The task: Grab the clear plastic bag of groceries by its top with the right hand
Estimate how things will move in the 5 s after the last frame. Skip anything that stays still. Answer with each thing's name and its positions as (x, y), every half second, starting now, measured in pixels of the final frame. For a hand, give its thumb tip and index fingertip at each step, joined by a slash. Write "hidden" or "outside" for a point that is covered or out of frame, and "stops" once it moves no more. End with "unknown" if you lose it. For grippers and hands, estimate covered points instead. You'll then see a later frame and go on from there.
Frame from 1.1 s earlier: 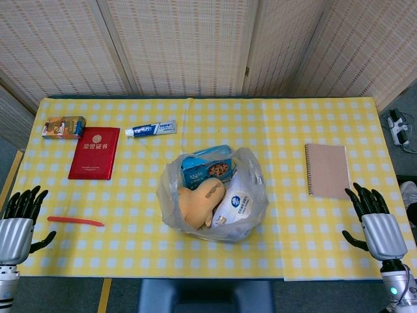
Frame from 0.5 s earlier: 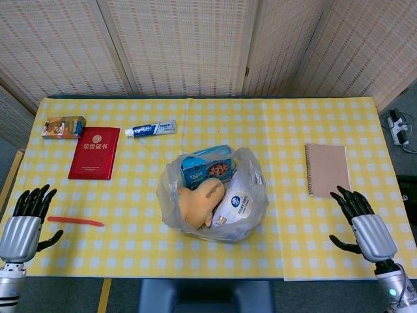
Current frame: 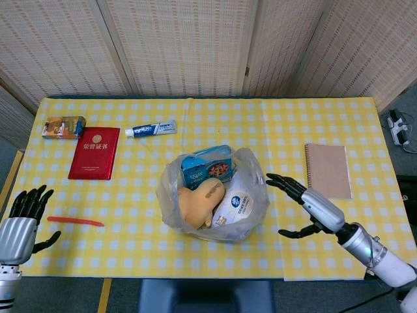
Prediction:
clear plastic bag of groceries: (213, 194) (213, 194) (212, 194) (213, 194) (214, 194) (213, 195) (211, 194) (209, 194) (205, 195) (196, 201) (191, 209)
left robot hand: (60, 232)/(53, 190) (56, 233)/(47, 191) (51, 234)/(41, 192) (44, 236)/(32, 194) (42, 237)/(29, 195) (41, 238)/(28, 196) (41, 238)/(27, 196) stops
right robot hand: (279, 231)/(267, 182) (248, 235)/(226, 186) (225, 234)/(200, 187) (213, 235)/(185, 187) (202, 233)/(173, 186) (197, 235)/(165, 185) (190, 232)/(156, 183) (180, 230)/(146, 182) (172, 231)/(136, 181) (179, 225)/(139, 175) (192, 217)/(152, 172)

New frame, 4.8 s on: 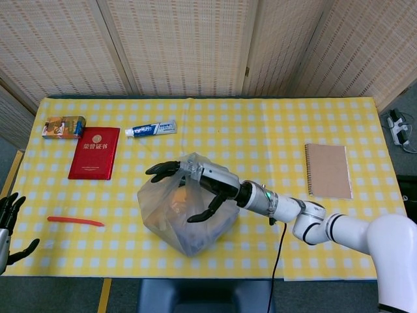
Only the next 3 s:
clear plastic bag of groceries: (189, 205) (193, 215) (199, 206) (200, 197) (200, 189) (207, 183) (219, 181)
right robot hand: (188, 220)/(146, 172) (196, 213)/(160, 172) (215, 176)/(196, 146) (225, 145)/(217, 130) (220, 134)/(217, 128) (208, 134)/(206, 128) (205, 133)/(204, 125)

